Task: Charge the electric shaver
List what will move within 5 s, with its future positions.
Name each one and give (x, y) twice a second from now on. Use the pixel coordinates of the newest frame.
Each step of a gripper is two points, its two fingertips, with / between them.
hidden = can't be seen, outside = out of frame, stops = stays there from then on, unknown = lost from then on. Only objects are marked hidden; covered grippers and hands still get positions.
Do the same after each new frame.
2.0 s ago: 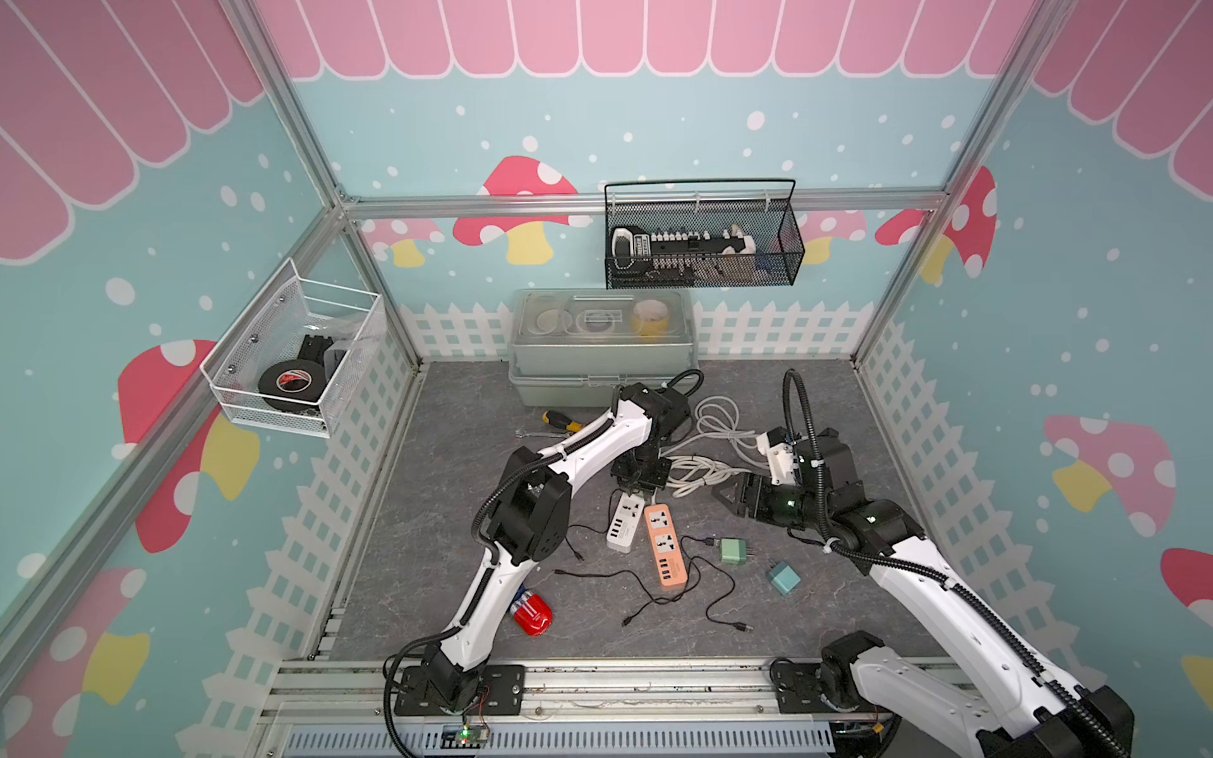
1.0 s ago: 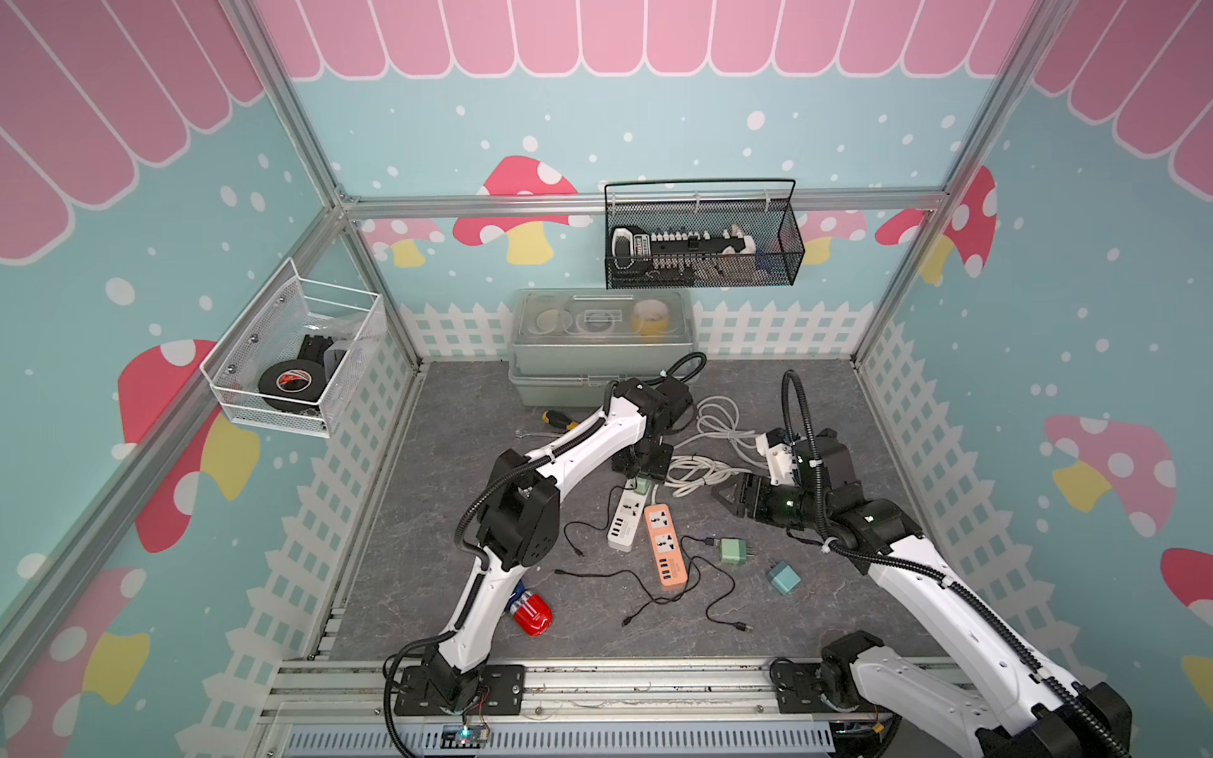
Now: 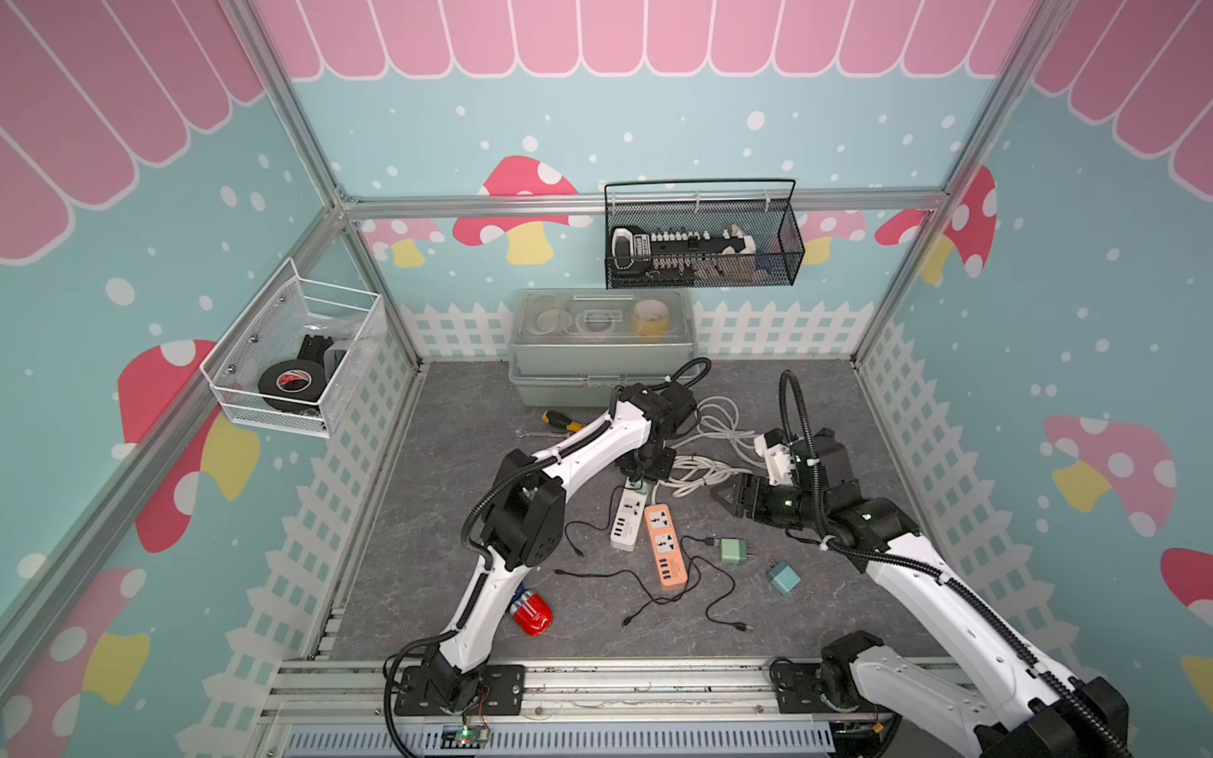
robot's left gripper: (639, 477)/(648, 480) (638, 477)/(647, 479) (638, 476)/(647, 478) (637, 478)/(647, 480) (638, 481)/(647, 482) (638, 481)/(647, 483) (633, 480)/(649, 484) (629, 468)/(657, 472) (565, 478)/(593, 470) (498, 530)/(514, 511) (486, 550)/(499, 529)
robot's right gripper: (712, 492)/(737, 500) (712, 492)/(737, 499) (712, 491)/(736, 498) (711, 491)/(735, 499) (711, 491)/(736, 499) (714, 497)/(739, 505) (714, 497)/(740, 505) (714, 490)/(740, 499) (706, 470)/(733, 472) (583, 532)/(601, 516) (573, 557)/(587, 542)

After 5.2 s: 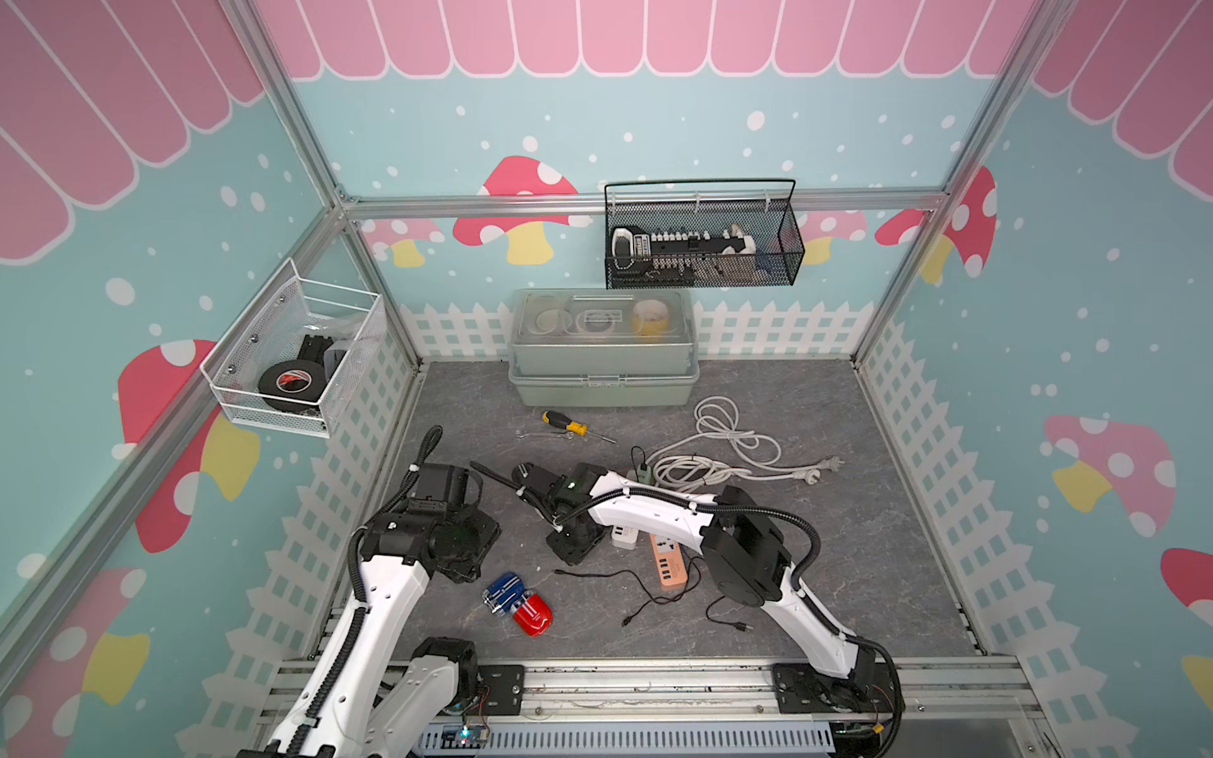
robot's left gripper: (481, 554)/(494, 534) (480, 556)/(492, 537) (506, 532)/(514, 519) (571, 448)/(573, 436) (589, 429)/(590, 420) (594, 421)/(595, 416) stops
robot's right gripper: (572, 556)/(583, 544) (576, 553)/(579, 551) (573, 497)/(575, 497) (594, 420)/(595, 422) (598, 410)/(598, 411) (598, 408)/(598, 410) (601, 408)/(601, 410) (602, 407)/(602, 409) (601, 405)/(601, 417) stops

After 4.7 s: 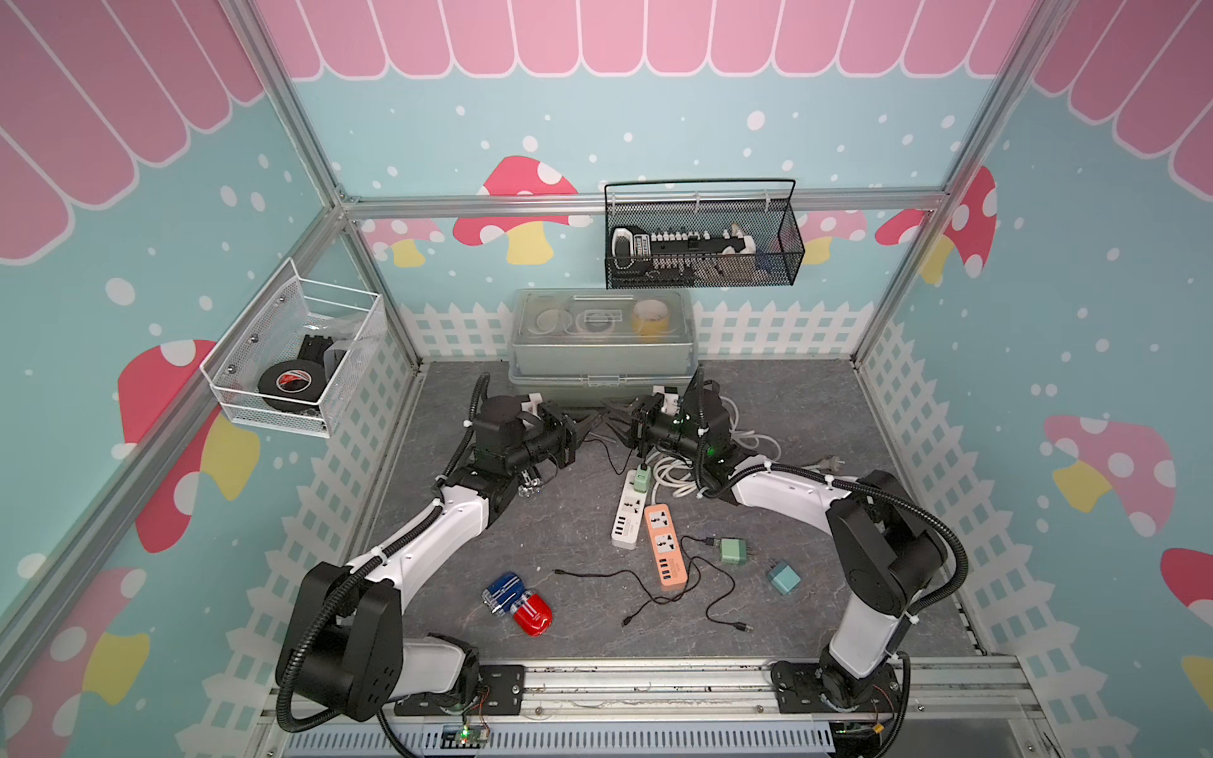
robot's left gripper: (597, 415)/(597, 415) (596, 418)/(597, 417) (590, 429)/(591, 413) (594, 421)/(594, 413) (597, 416)/(597, 412) (602, 416)/(601, 413) (600, 416)/(600, 415) (602, 417)/(602, 416) (602, 425)/(602, 425) (598, 433)/(599, 427) (608, 443)/(603, 416)

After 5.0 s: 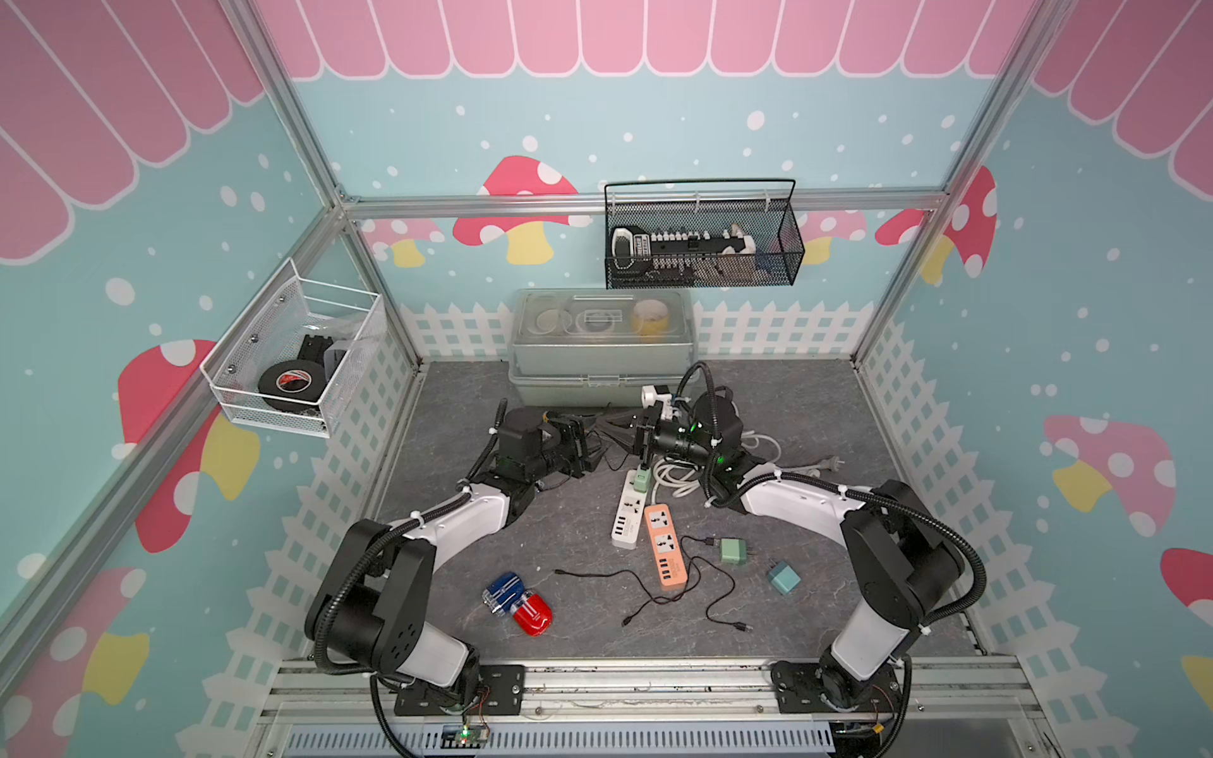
robot's left gripper: (608, 443)/(603, 416) (619, 407)/(617, 400) (621, 397)/(621, 396) (630, 409)/(630, 409) (635, 410)/(635, 409) (600, 413)/(603, 395) (603, 430)/(608, 416) (611, 419)/(612, 415) stops
robot's right gripper: (598, 420)/(598, 422) (601, 437)/(601, 438) (614, 426)/(614, 445) (617, 428)/(620, 440) (613, 429)/(614, 430) (622, 419)/(622, 421) (624, 414)/(625, 416) stops

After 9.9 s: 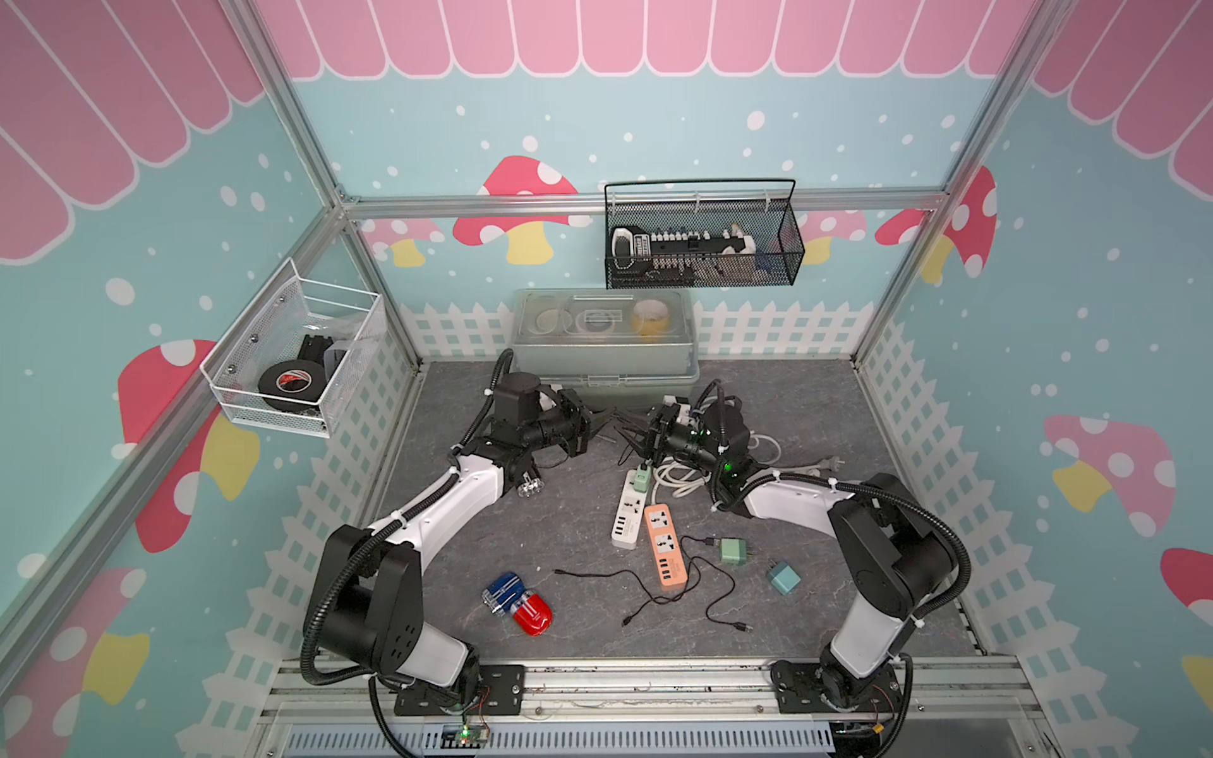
black electric shaver: (527, 478) (527, 478) (527, 478) (527, 478) (527, 478) (527, 478) (527, 478) (524, 479) (515, 479) (504, 482) (496, 479)
robot's left gripper: (614, 411)/(614, 411) (613, 418)/(613, 417) (611, 416)/(611, 415) (610, 414)/(610, 413) (603, 429)/(607, 411) (517, 482)/(537, 450) (532, 501)/(553, 469) (552, 478)/(564, 444) (515, 483)/(525, 448) (505, 486)/(509, 451) (500, 486)/(495, 455)
robot's right gripper: (618, 408)/(616, 424) (615, 412)/(613, 422) (615, 416)/(614, 420) (613, 414)/(612, 416) (614, 418)/(614, 419) (622, 438)/(622, 439) stops

